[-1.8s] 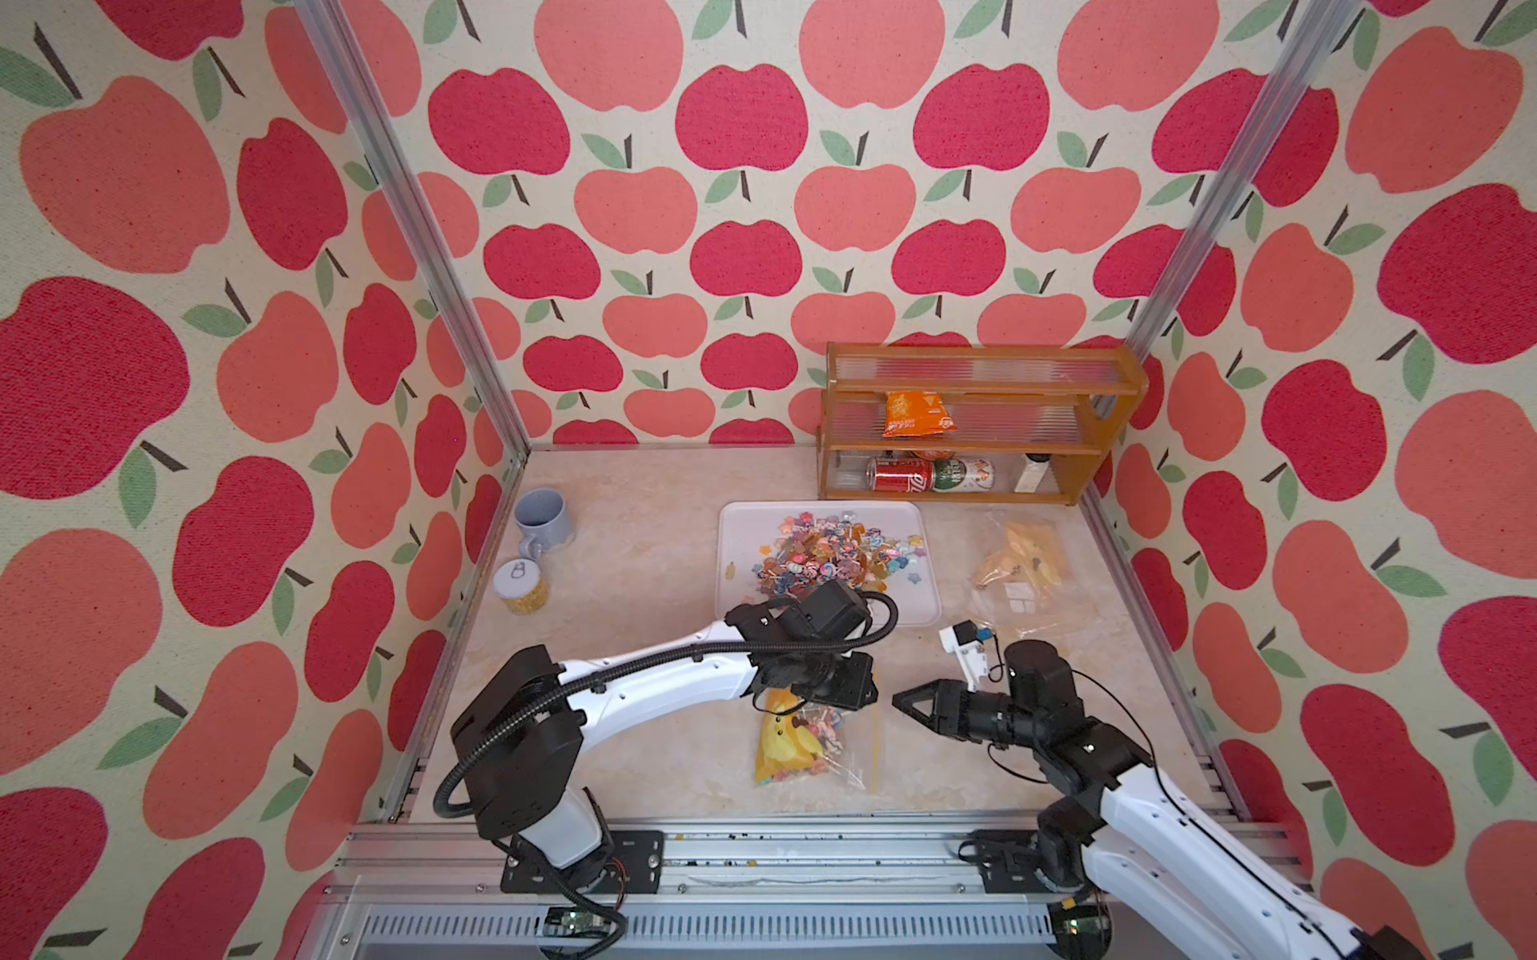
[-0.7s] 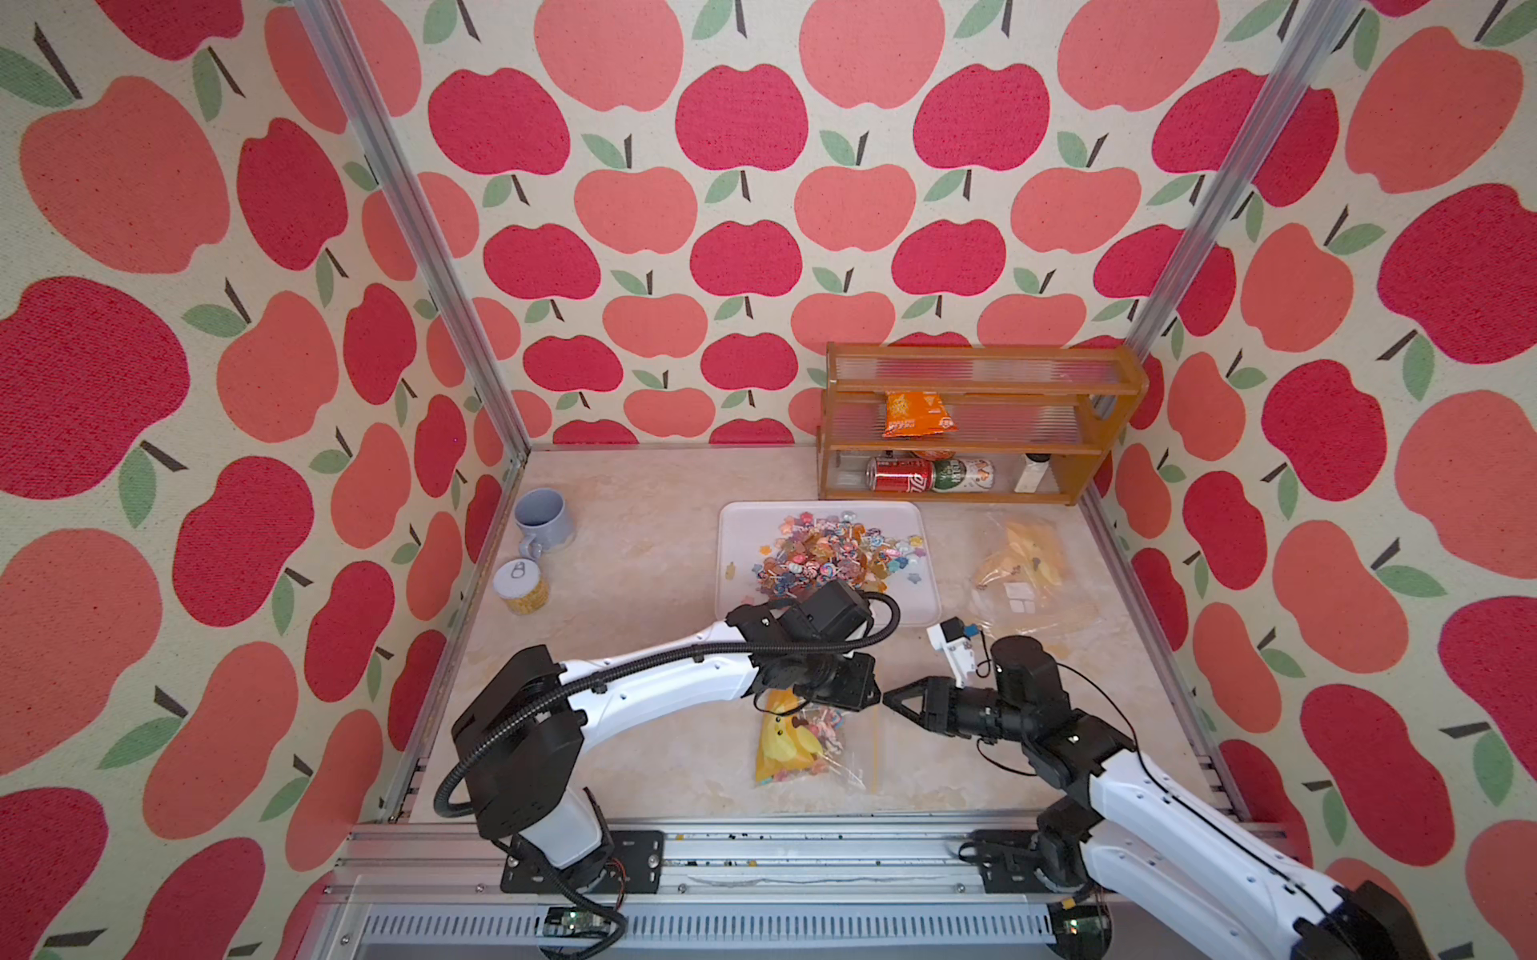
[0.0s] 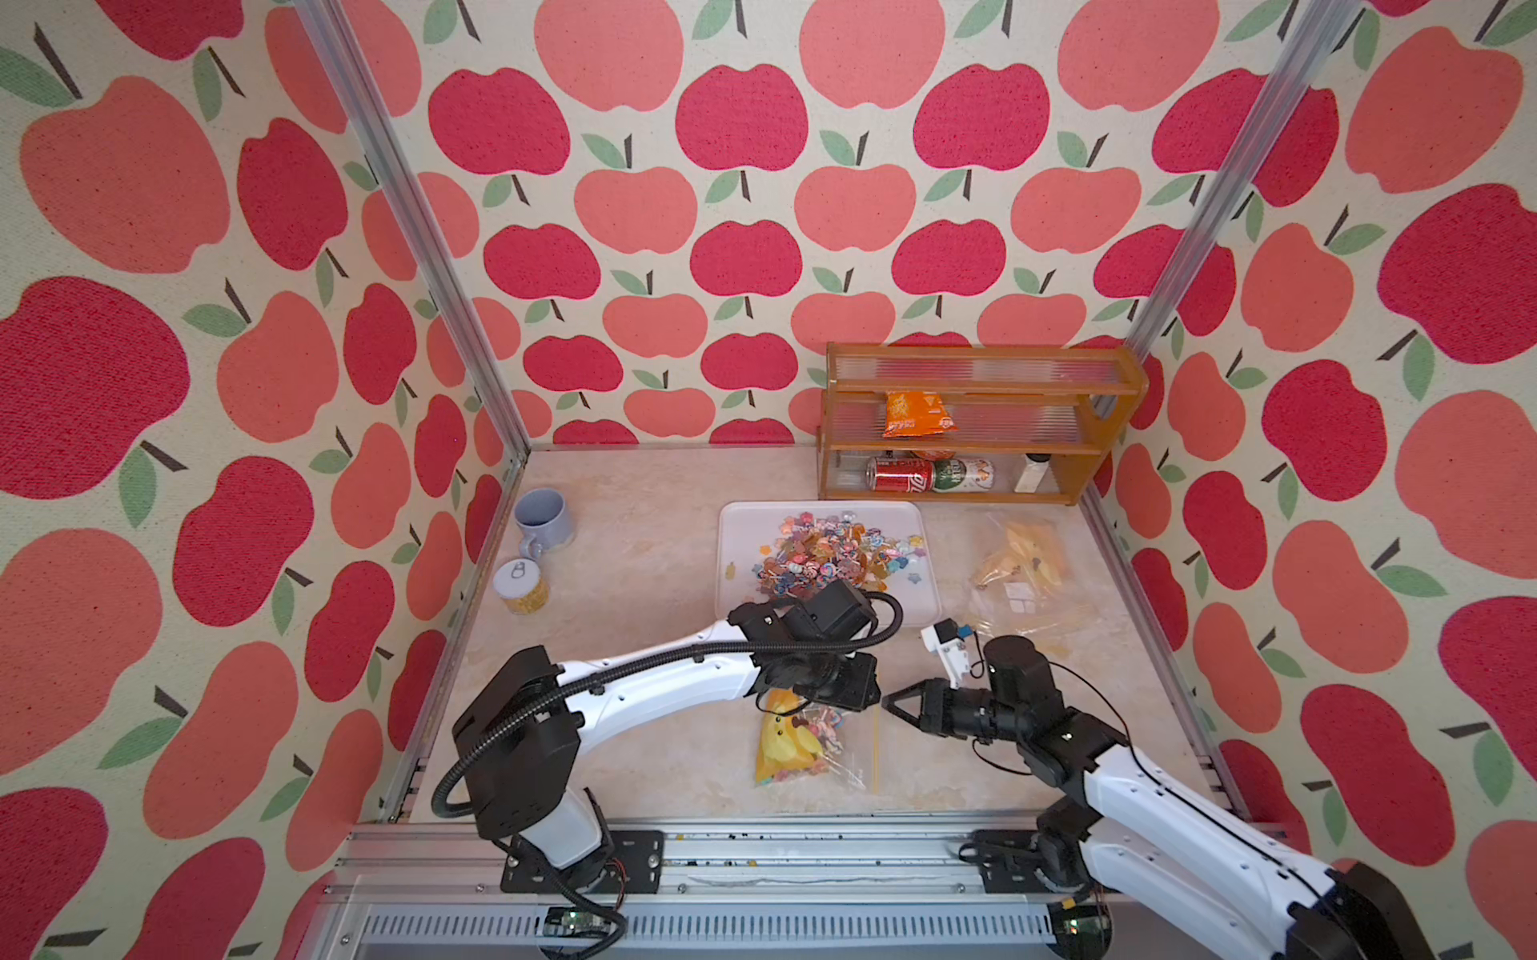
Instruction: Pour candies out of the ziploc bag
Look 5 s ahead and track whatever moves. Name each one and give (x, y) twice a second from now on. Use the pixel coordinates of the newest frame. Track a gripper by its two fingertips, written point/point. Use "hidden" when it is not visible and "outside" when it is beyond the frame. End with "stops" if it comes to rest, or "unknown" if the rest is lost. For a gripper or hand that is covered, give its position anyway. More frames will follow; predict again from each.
robot's left gripper: (863, 695)/(876, 698) (868, 699)/(889, 704) (869, 698)/(881, 701) (866, 701)/(868, 702) (852, 688)/(854, 688) (873, 693)/(904, 706) (876, 711)/(905, 725) (871, 712)/(897, 725) (872, 707)/(897, 718) (874, 705)/(884, 710) (875, 707)/(876, 707)

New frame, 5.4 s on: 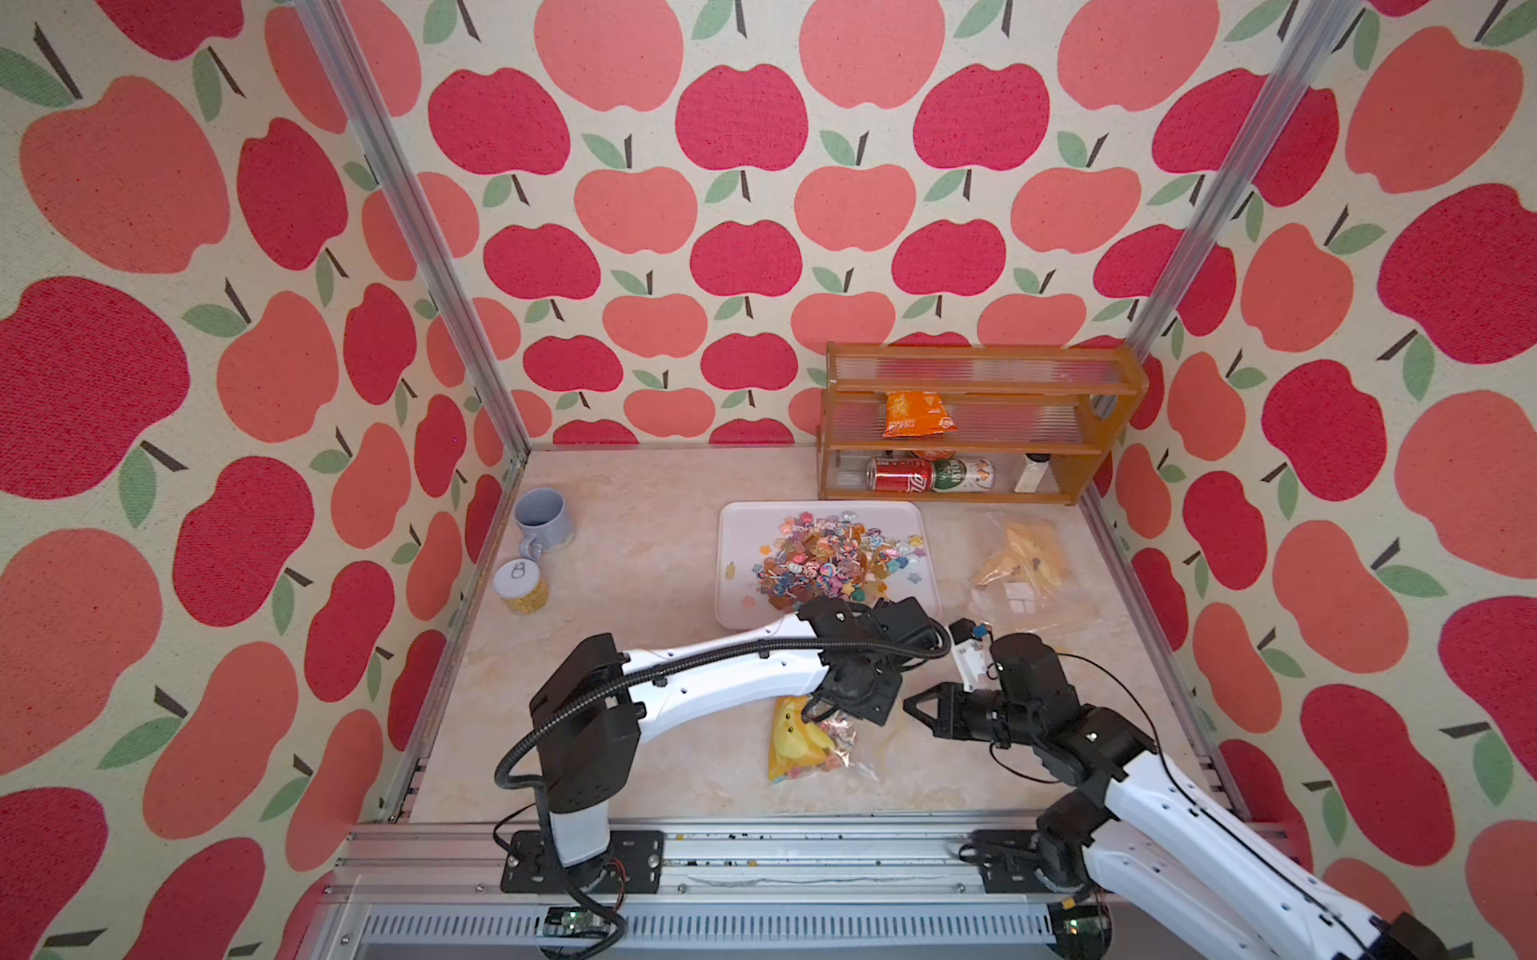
ziploc bag with yellow duck print: (826, 727) (833, 730) (835, 728) (836, 727) (836, 727) (838, 725) (842, 725) (841, 719) (820, 677) (802, 636) (801, 600)
colourful candies and lollipops: (829, 730) (833, 730) (835, 730) (836, 730) (836, 730) (838, 730) (844, 732) (842, 730) (823, 689) (804, 648) (803, 613)
robot's left gripper: (861, 700)/(862, 701) (865, 695)/(866, 696) (822, 679)/(824, 679) (798, 689)/(800, 689) (780, 692)/(811, 692) (780, 716)/(815, 711) (805, 719)/(818, 717) (810, 714)/(814, 713) (788, 678)/(792, 677) (760, 625)/(764, 623) (754, 558)/(757, 556)
robot's right gripper: (905, 705)/(905, 705) (904, 695)/(926, 696) (910, 698)/(931, 698) (889, 719)/(909, 719) (876, 721)/(897, 722) (878, 712)/(879, 712) (898, 713)/(899, 713) (892, 700)/(892, 700) (866, 656)/(867, 656) (838, 592)/(838, 592) (834, 539)/(835, 539)

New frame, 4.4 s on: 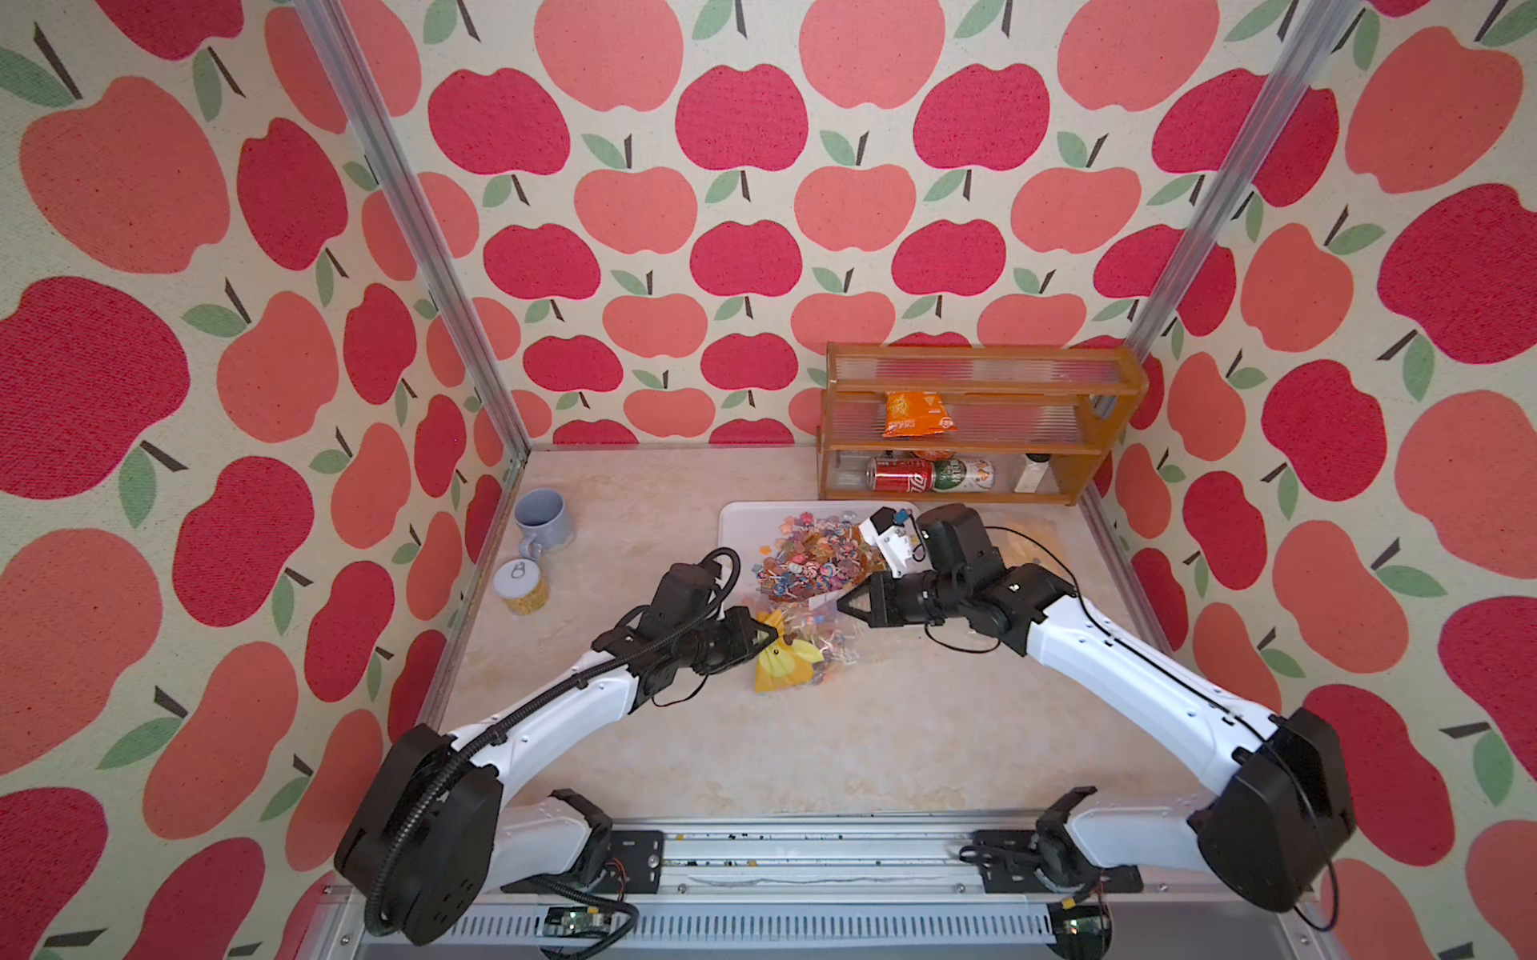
ziploc bag with yellow duck print: (802, 643) (801, 607) (800, 571) (796, 550) (793, 540) (790, 530) (785, 529) (780, 521) (771, 519) (763, 519) (754, 516)
colourful candies and lollipops: (804, 655) (803, 620) (802, 585) (798, 564) (794, 553) (790, 542) (787, 541) (781, 533) (772, 531) (766, 531) (759, 530)
robot's left gripper: (766, 639)/(770, 637) (751, 565)/(755, 563) (758, 549)/(761, 546) (759, 523)/(762, 521) (761, 510)/(765, 508) (761, 495)/(765, 493) (757, 491)/(761, 489) (752, 483)/(756, 481) (748, 480)/(752, 478) (741, 479)/(745, 478) (735, 474)/(739, 473)
robot's right gripper: (840, 604)/(840, 604) (833, 542)/(833, 542) (839, 539)/(840, 539) (838, 531)/(839, 532) (837, 529)/(837, 530) (832, 519)/(833, 519) (828, 516)/(828, 516) (822, 509)/(823, 509) (813, 512)/(813, 512) (804, 512)/(805, 513) (795, 512)/(795, 512)

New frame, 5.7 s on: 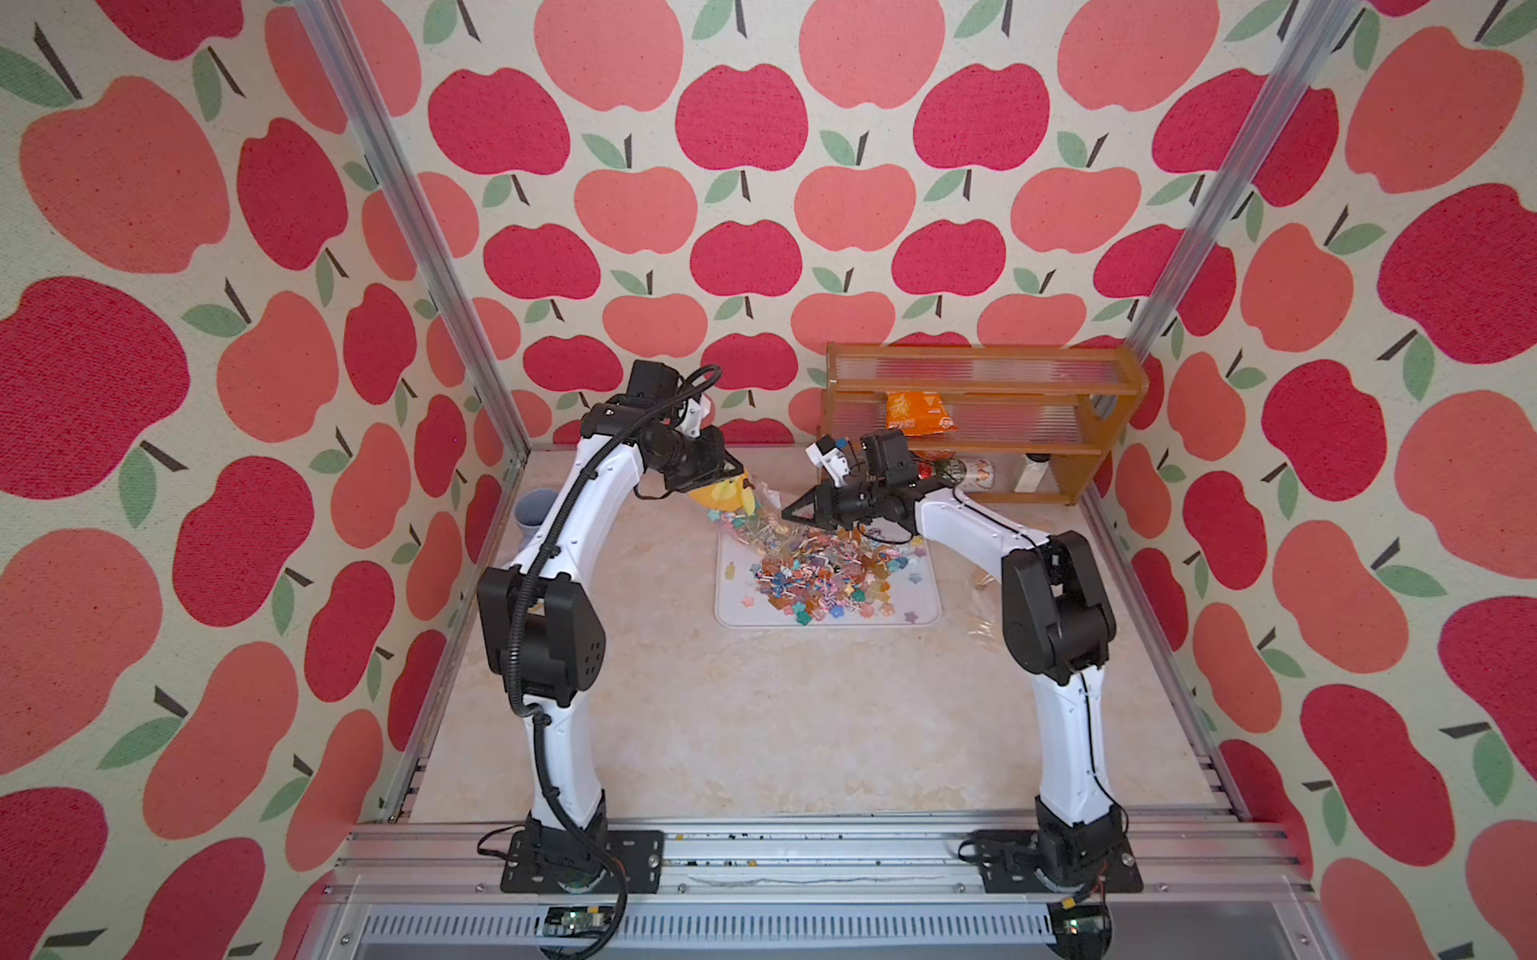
ziploc bag with yellow duck print: (745, 511) (742, 511) (739, 510) (736, 507) (736, 504) (743, 503) (762, 500) (787, 503) (808, 519) (814, 537) (816, 549)
colourful candies and lollipops: (752, 528) (749, 528) (749, 529) (752, 537) (758, 553) (764, 567) stops
robot's left gripper: (732, 472)/(736, 470) (728, 472)/(732, 470) (727, 471)/(732, 469) (726, 463)/(730, 461) (725, 464)/(730, 462) (728, 464)/(732, 462) (749, 455)/(753, 453) (776, 457)/(780, 456) (800, 471)/(805, 470) (792, 489)/(796, 488) (772, 477)/(788, 473)
robot's right gripper: (784, 515)/(785, 515) (783, 514)/(783, 514) (777, 516)/(777, 516) (773, 511)/(773, 511) (773, 512)/(773, 512) (785, 508)/(786, 508) (805, 504)/(805, 504) (829, 512)/(829, 512) (857, 524)/(857, 524) (861, 533)/(862, 533) (860, 547)/(860, 548)

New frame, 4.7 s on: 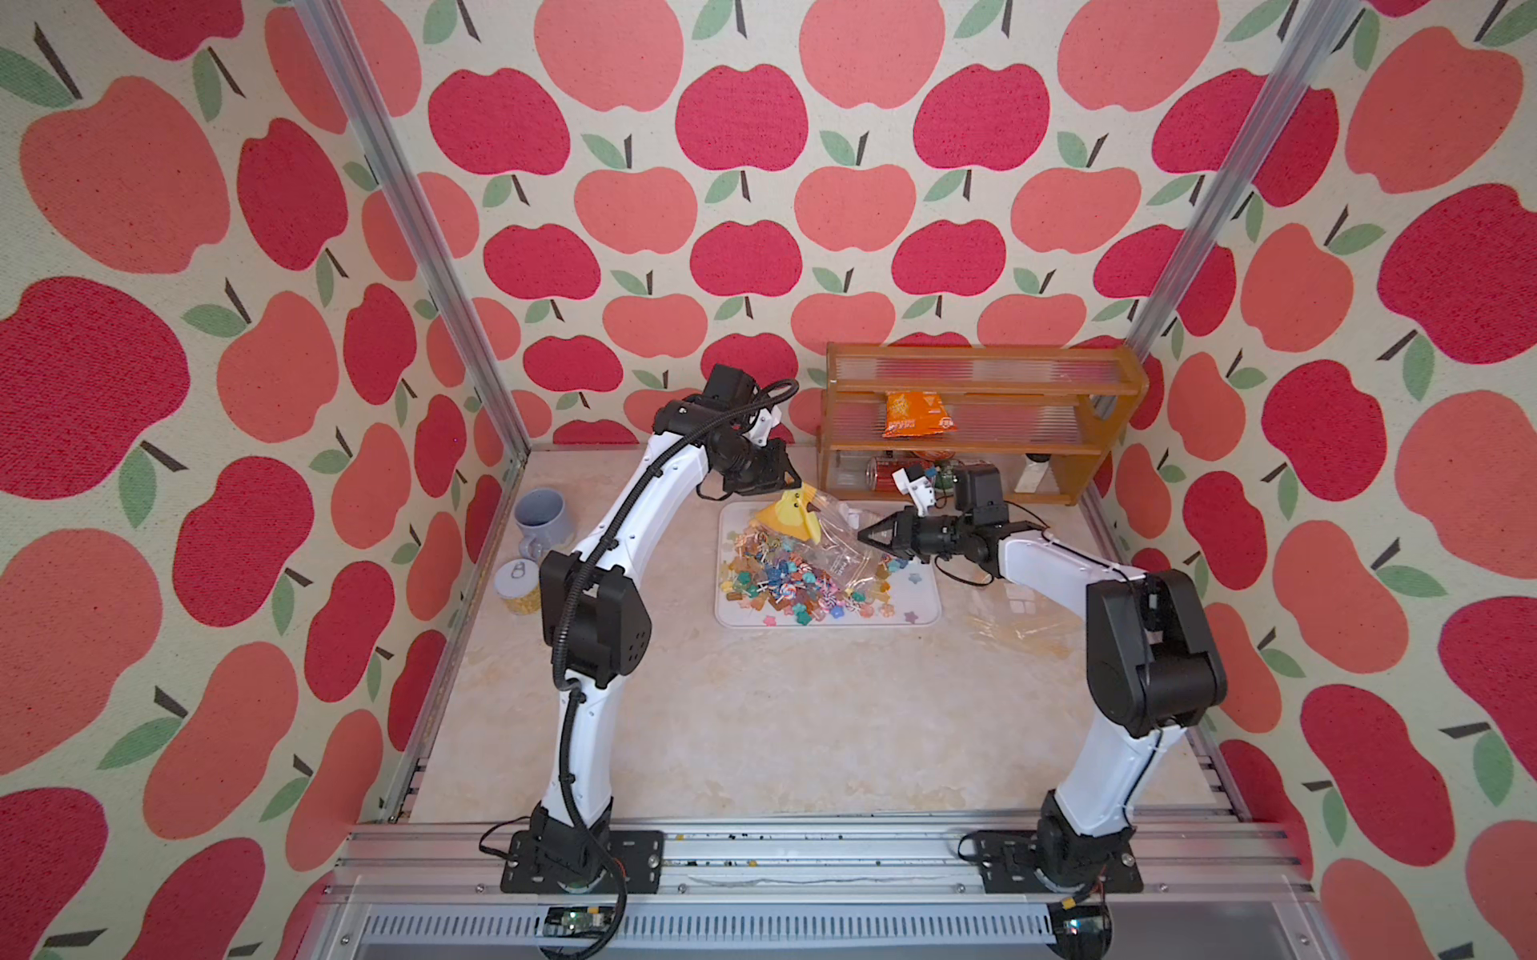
ziploc bag with yellow duck print: (814, 540) (816, 554) (816, 550) (814, 550) (820, 540) (828, 531) (844, 529) (895, 508) (946, 487) (1003, 562) (1008, 582)
robot's left gripper: (786, 486)/(797, 484) (772, 479)/(790, 475) (746, 501)/(792, 493) (759, 515)/(799, 513) (803, 503)/(804, 504) (832, 474)/(833, 475) (832, 474)/(833, 474) (791, 473)/(817, 478) (734, 472)/(793, 479) (664, 529)/(727, 527) (627, 548)/(692, 540)
robot's right gripper: (860, 536)/(860, 536) (860, 546)/(860, 547) (857, 540)/(857, 540) (856, 541)/(856, 542) (853, 540)/(853, 540) (856, 536)/(858, 538) (857, 530)/(858, 532) (877, 495)/(877, 495) (980, 485)/(981, 485) (1000, 572)/(1029, 604) (1062, 578)/(1121, 615)

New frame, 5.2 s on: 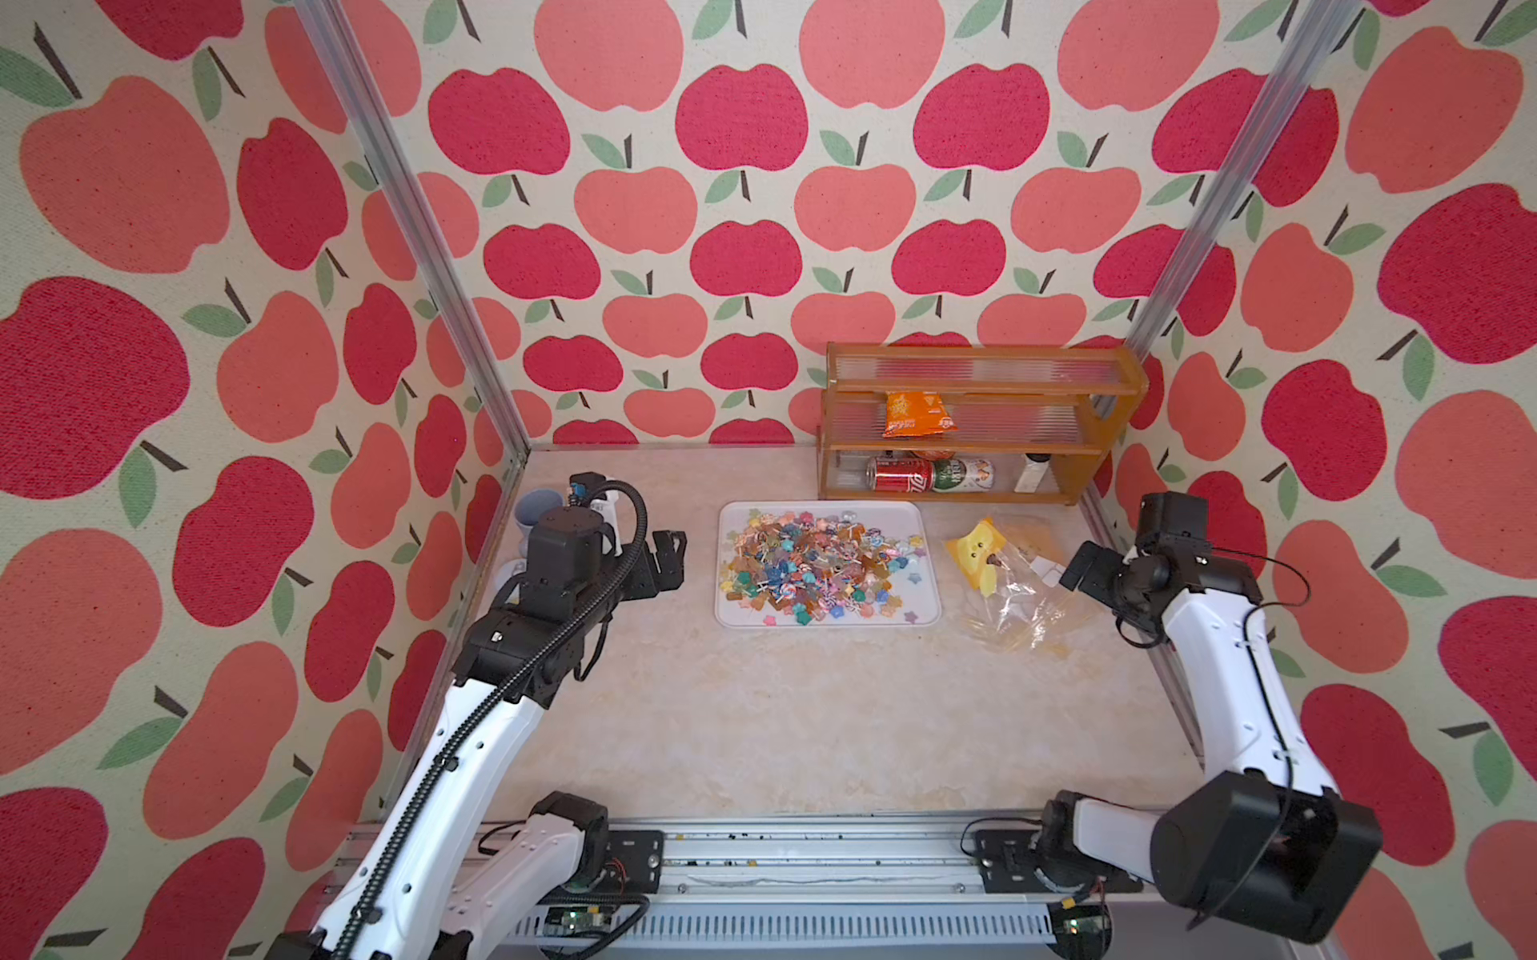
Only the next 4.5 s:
ziploc bag with yellow duck print: (1009, 586) (1011, 583) (1013, 581) (1011, 572) (997, 550) (997, 550) (1000, 549) stops
robot's left gripper: (615, 548)/(680, 539) (577, 600)/(644, 587) (549, 640)/(615, 627) (538, 639)/(602, 619) (544, 597)/(602, 580) (563, 588)/(620, 578) stops
robot's right gripper: (1073, 577)/(1137, 613) (1025, 620)/(1087, 640) (1002, 646)/(1066, 653) (1004, 610)/(1068, 615) (980, 575)/(1041, 573) (986, 571)/(1047, 571) (988, 575)/(1049, 576) stops

